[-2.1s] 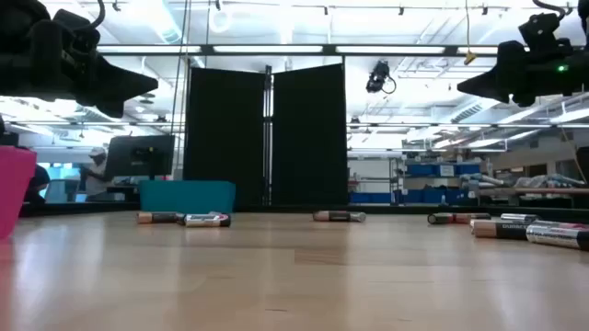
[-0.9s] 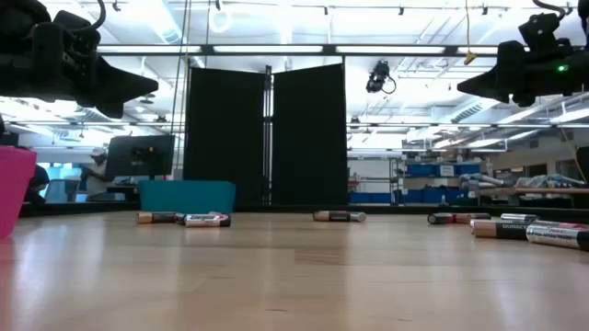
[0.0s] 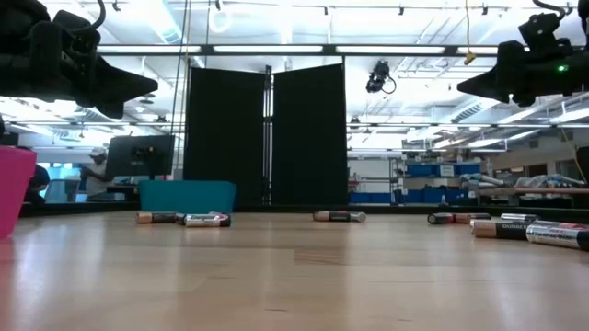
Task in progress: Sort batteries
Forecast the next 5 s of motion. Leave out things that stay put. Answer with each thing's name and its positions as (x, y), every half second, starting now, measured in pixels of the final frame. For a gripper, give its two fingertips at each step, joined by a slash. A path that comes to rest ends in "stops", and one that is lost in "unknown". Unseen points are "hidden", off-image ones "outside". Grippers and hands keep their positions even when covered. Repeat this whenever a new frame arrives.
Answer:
robot's left gripper: (154, 86)/(154, 86) (154, 81)/(154, 80) (154, 79)/(154, 79) (154, 79)/(154, 79) (155, 78)/(155, 78) (155, 91)/(154, 90) (156, 98)/(156, 98) (160, 111)/(159, 110) stops
robot's right gripper: (458, 87)/(459, 88) (458, 87)/(459, 88) (459, 81)/(460, 82) (455, 51)/(455, 52) (423, 59)/(423, 59) (376, 63)/(378, 65) (347, 102)/(351, 105) (342, 156)/(347, 160) (337, 196)/(346, 197) (337, 204)/(344, 203) (340, 217)/(345, 216)

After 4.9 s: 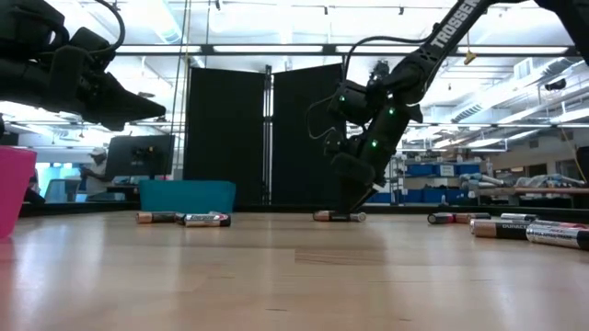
red-tipped battery: (335, 215) (334, 215) (329, 203) (311, 155) (290, 118) (268, 82) (260, 59) (261, 27) (262, 10) (263, 3) (263, 3)
robot's left gripper: (162, 112)/(162, 111) (162, 114)/(162, 114) (163, 110)/(163, 109) (174, 96)/(174, 95) (201, 76)/(201, 75) (250, 49)/(251, 42) (251, 51)/(254, 40) (249, 31)/(251, 18) (245, 8)/outside outside outside
robot's right gripper: (339, 216)/(345, 215) (341, 218)/(344, 217) (338, 203)/(339, 202) (310, 156)/(311, 157) (267, 84)/(268, 87) (265, 74)/(265, 76) (264, 67)/(265, 70) (264, 42)/(264, 45) (270, 10)/(270, 14) stops

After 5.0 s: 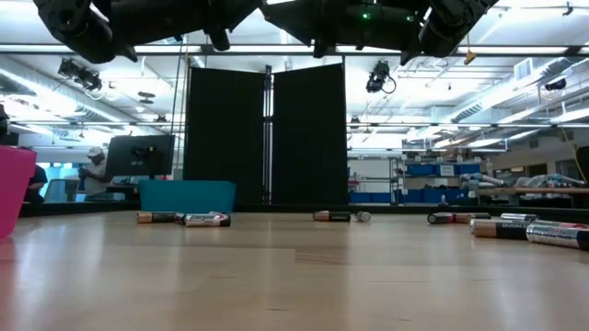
red-tipped battery: (263, 3) (242, 48) (221, 94) (199, 152) hidden hidden hidden hidden hidden hidden hidden
robot's left gripper: outside (291, 3)/outside (245, 73)/(246, 72) (209, 156)/(209, 156) (202, 191)/(202, 192) (200, 196)/(201, 196) (203, 196)/(204, 196) (198, 196)/(200, 196) (199, 196)/(202, 196) (242, 148)/(244, 148) (271, 128)/(272, 127)
robot's right gripper: (268, 10)/(268, 14) (277, 45)/(283, 50) (325, 91)/(325, 91) (356, 148)/(356, 148) (360, 154)/(360, 154) (353, 147)/(354, 147) (353, 147)/(354, 147) (352, 146)/(353, 146) (352, 145)/(352, 145) (343, 135)/(343, 135) (347, 139)/(347, 140)

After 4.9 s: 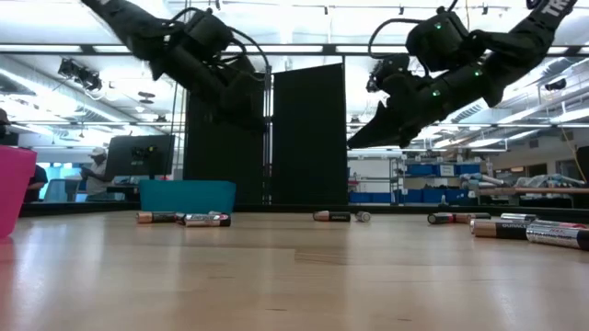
silver and black battery: (494, 226) (494, 226) (494, 226) (494, 226) (494, 226) (495, 226) (466, 204) (518, 134) hidden hidden hidden
robot's left gripper: (266, 131)/(267, 130) (272, 103)/(272, 102) (263, 111)/(263, 111) (264, 111)/(263, 110) (264, 112)/(263, 112) (263, 116)/(263, 115) (263, 117)/(263, 117) (263, 117)/(263, 117) (264, 112)/(263, 111) stops
robot's right gripper: (349, 144)/(349, 144) (352, 139)/(352, 139) (411, 141)/(414, 144) (452, 152)/(456, 159) (480, 217)/(481, 218) (481, 236)/(481, 234) (467, 228)/(467, 228) (463, 123)/(466, 126) outside outside outside

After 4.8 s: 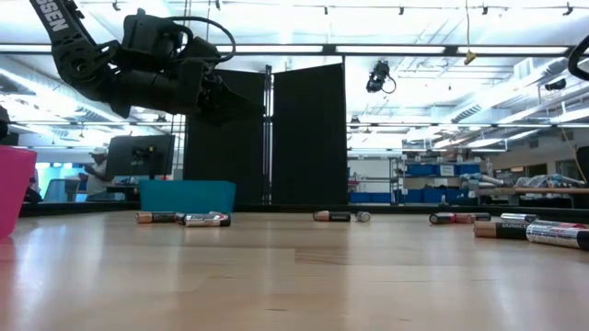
copper and black battery: (157, 218) (157, 218) (157, 218) (157, 218) (157, 218) (157, 218) (157, 218) (143, 204) (75, 138) hidden hidden
robot's left gripper: (264, 109)/(264, 108) (265, 103)/(265, 102) (252, 98)/(252, 98) (170, 149)/(170, 148) (143, 194)/(144, 192) (158, 213)/(162, 214) (148, 228)/(151, 230) (146, 218)/(146, 219) (115, 145)/(113, 142) outside outside
robot's right gripper: outside outside (587, 112)/(587, 112) (376, 140)/(376, 140) (349, 163)/(349, 163) (341, 158)/(341, 158) (339, 156)/(339, 157) (336, 155)/(336, 155) (330, 149)/(330, 149) (326, 146)/(326, 146) (324, 144)/(324, 144)

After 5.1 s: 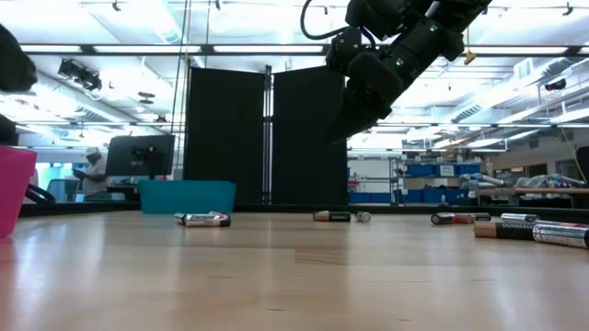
robot's left gripper: outside outside outside outside (124, 106)/(124, 106) (205, 82)/(205, 82) (227, 78)/(227, 78) (240, 77)/(240, 77) (255, 97)/(255, 97) stops
robot's right gripper: (324, 144)/(324, 144) (324, 144)/(324, 144) (324, 144)/(324, 144) (326, 136)/(326, 136) (338, 161)/(338, 161) (360, 183)/(360, 183) (425, 185)/(425, 185) (519, 150)/(519, 149) (507, 168)/(507, 168) (520, 199)/(521, 199) (511, 210)/(521, 209)

